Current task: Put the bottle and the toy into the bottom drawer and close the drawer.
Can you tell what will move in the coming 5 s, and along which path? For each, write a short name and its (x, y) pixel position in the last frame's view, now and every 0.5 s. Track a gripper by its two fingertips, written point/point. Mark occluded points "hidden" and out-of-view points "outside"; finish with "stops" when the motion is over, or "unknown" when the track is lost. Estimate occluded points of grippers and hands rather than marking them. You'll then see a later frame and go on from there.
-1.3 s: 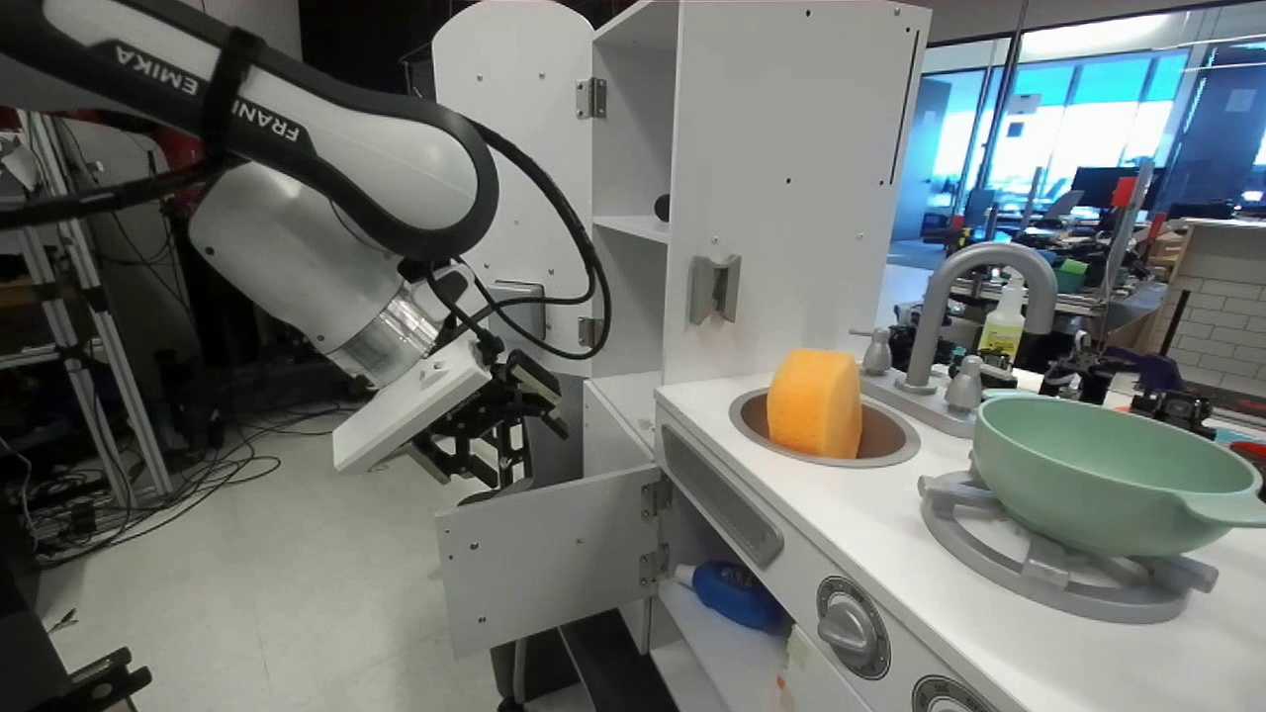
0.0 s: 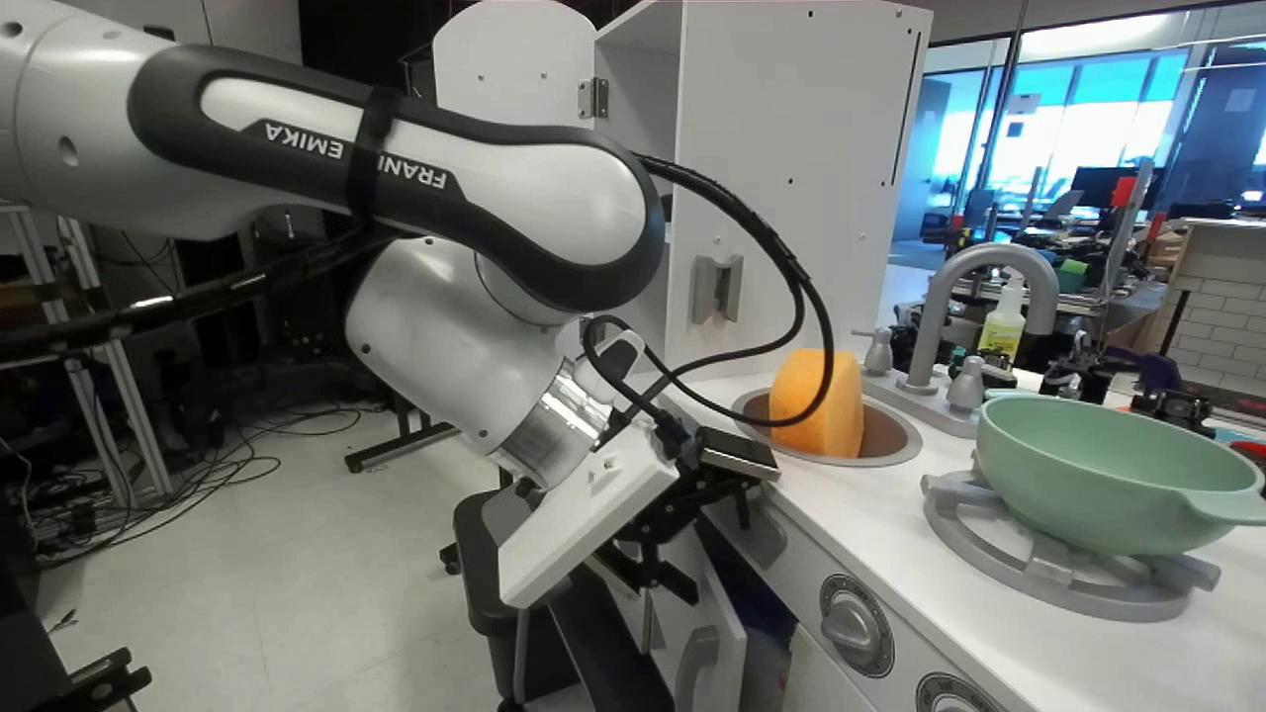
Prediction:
small white cabinet door with gray handle: (694, 613) (694, 613) (694, 613) (694, 613) (700, 610) (713, 602) (707, 607) (684, 616) (658, 623) stops
gripper: (769, 527)/(694, 587) (781, 545)/(702, 606) (669, 554)/(597, 621) (627, 596)/(551, 669) (671, 653)/outside (733, 672)/outside (740, 673)/outside (624, 653)/(530, 710) (609, 520)/(502, 565) (501, 486)/(376, 521) (377, 412)/(251, 434)

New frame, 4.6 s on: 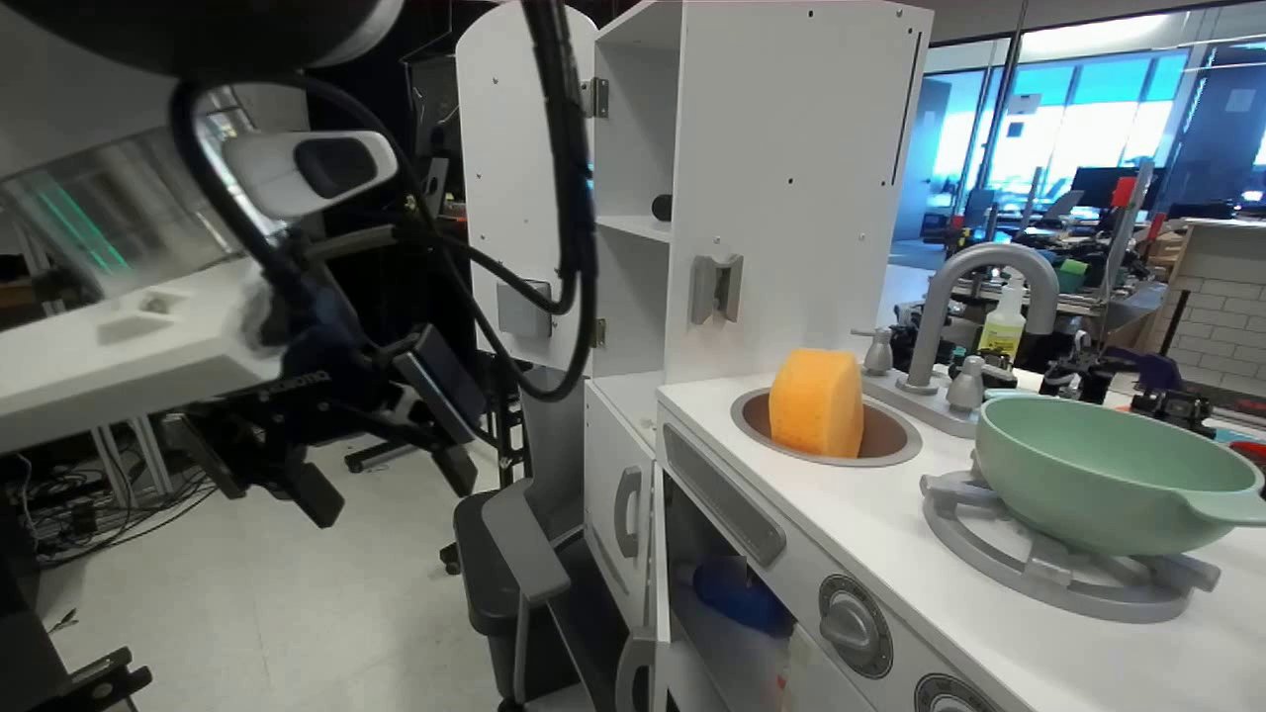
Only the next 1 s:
gripper: (467, 482)/(341, 514) (364, 393)/(240, 414) (352, 331)/(232, 352)

